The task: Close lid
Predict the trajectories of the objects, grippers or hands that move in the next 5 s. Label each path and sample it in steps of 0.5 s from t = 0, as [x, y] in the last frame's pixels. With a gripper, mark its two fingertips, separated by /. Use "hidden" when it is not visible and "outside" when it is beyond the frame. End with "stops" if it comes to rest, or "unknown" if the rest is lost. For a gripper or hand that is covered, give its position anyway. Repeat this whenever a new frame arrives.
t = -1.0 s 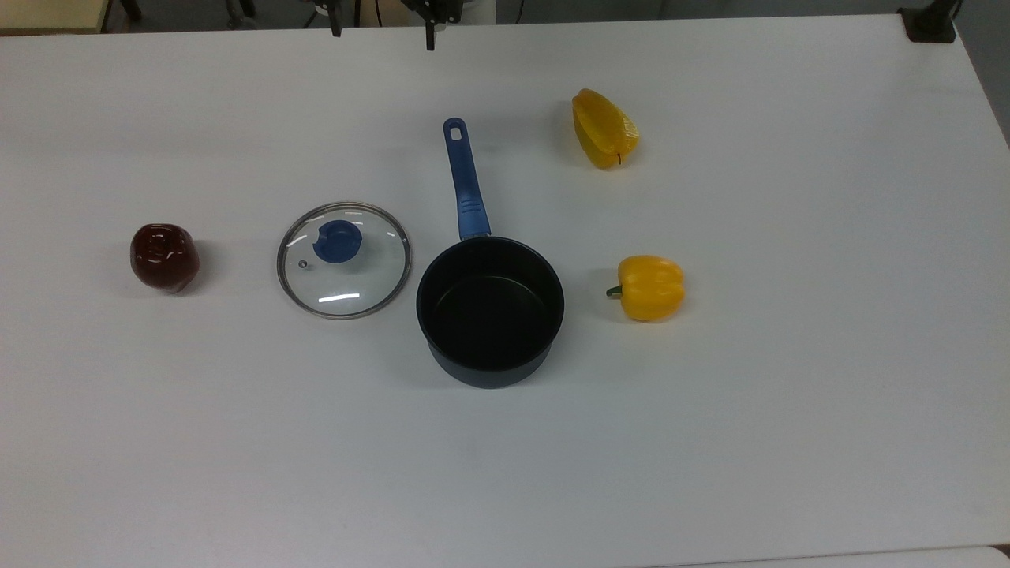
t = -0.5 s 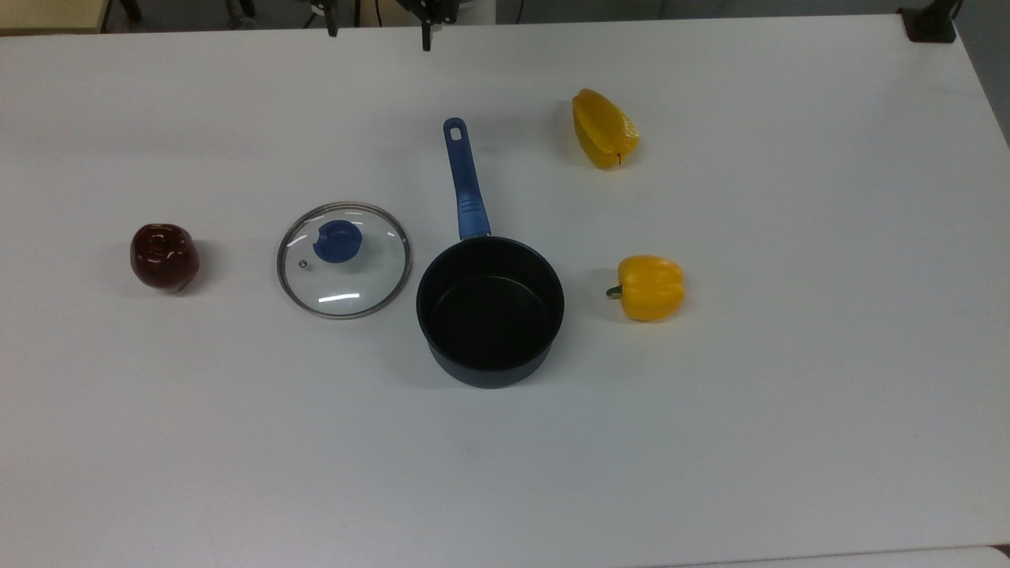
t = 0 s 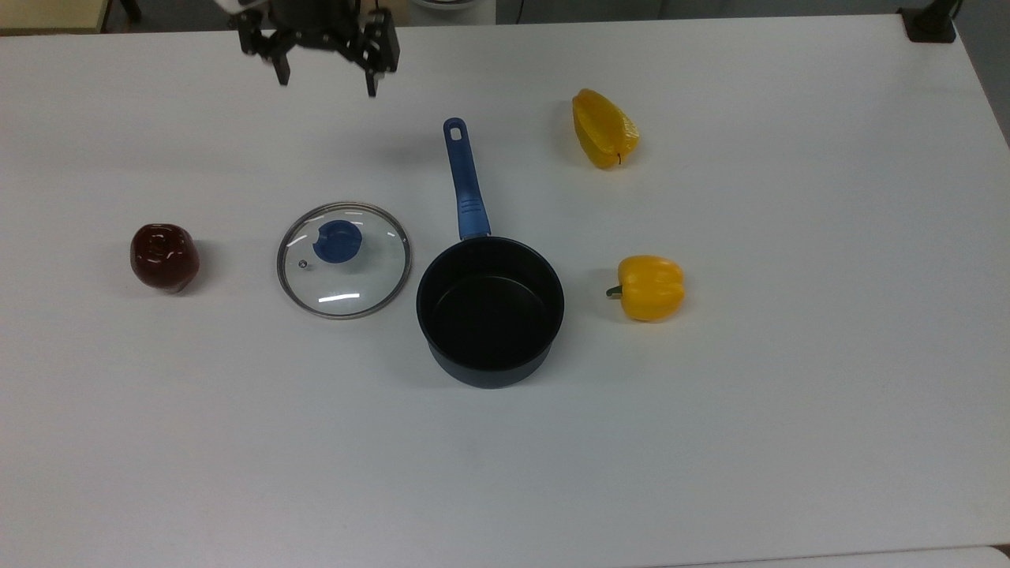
glass lid with blue knob: [344, 259] [344, 259] [343, 259] [339, 257] [338, 247] [319, 213] [403, 222] [448, 287] [475, 299] [487, 297] [488, 297]
black two-finger robot gripper: [284, 84]/[372, 96] [297, 177]/[375, 188] [298, 238]/[370, 247] [308, 252]/[357, 258] [305, 242]/[355, 248] [280, 207]/[335, 216] [367, 216]/[428, 221] [416, 281]/[477, 278] [446, 295]/[505, 291] [459, 292]/[517, 289] [460, 292]/[517, 289]

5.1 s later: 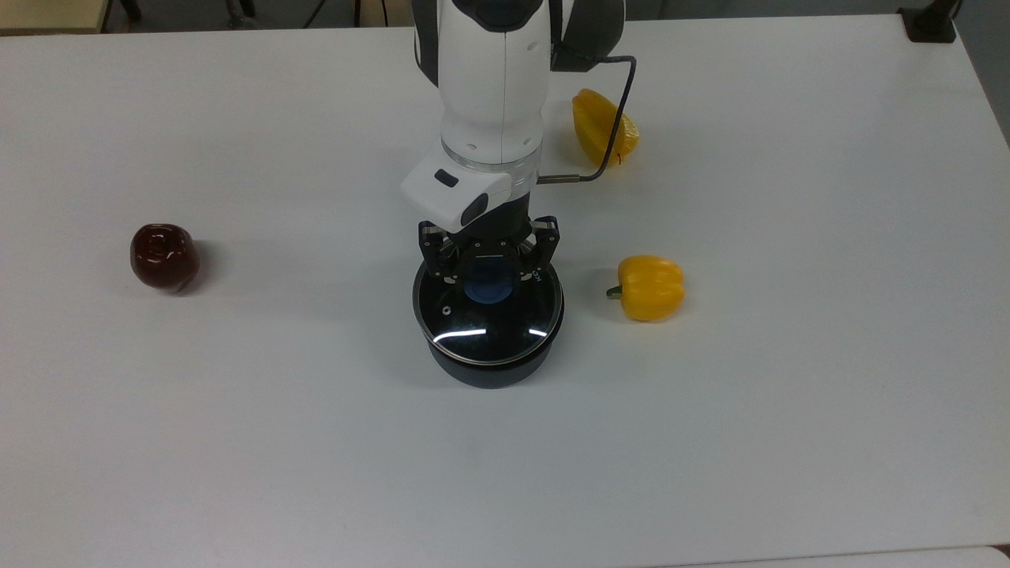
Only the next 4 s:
black two-finger robot gripper: [459, 292]/[516, 289] [459, 292]/[516, 289] [459, 292]/[516, 289] [460, 293]/[517, 289] [462, 295]/[519, 291] [462, 295]/[519, 292] [449, 269]/[522, 267] [414, 162]/[503, 167] [391, 85]/[483, 95]

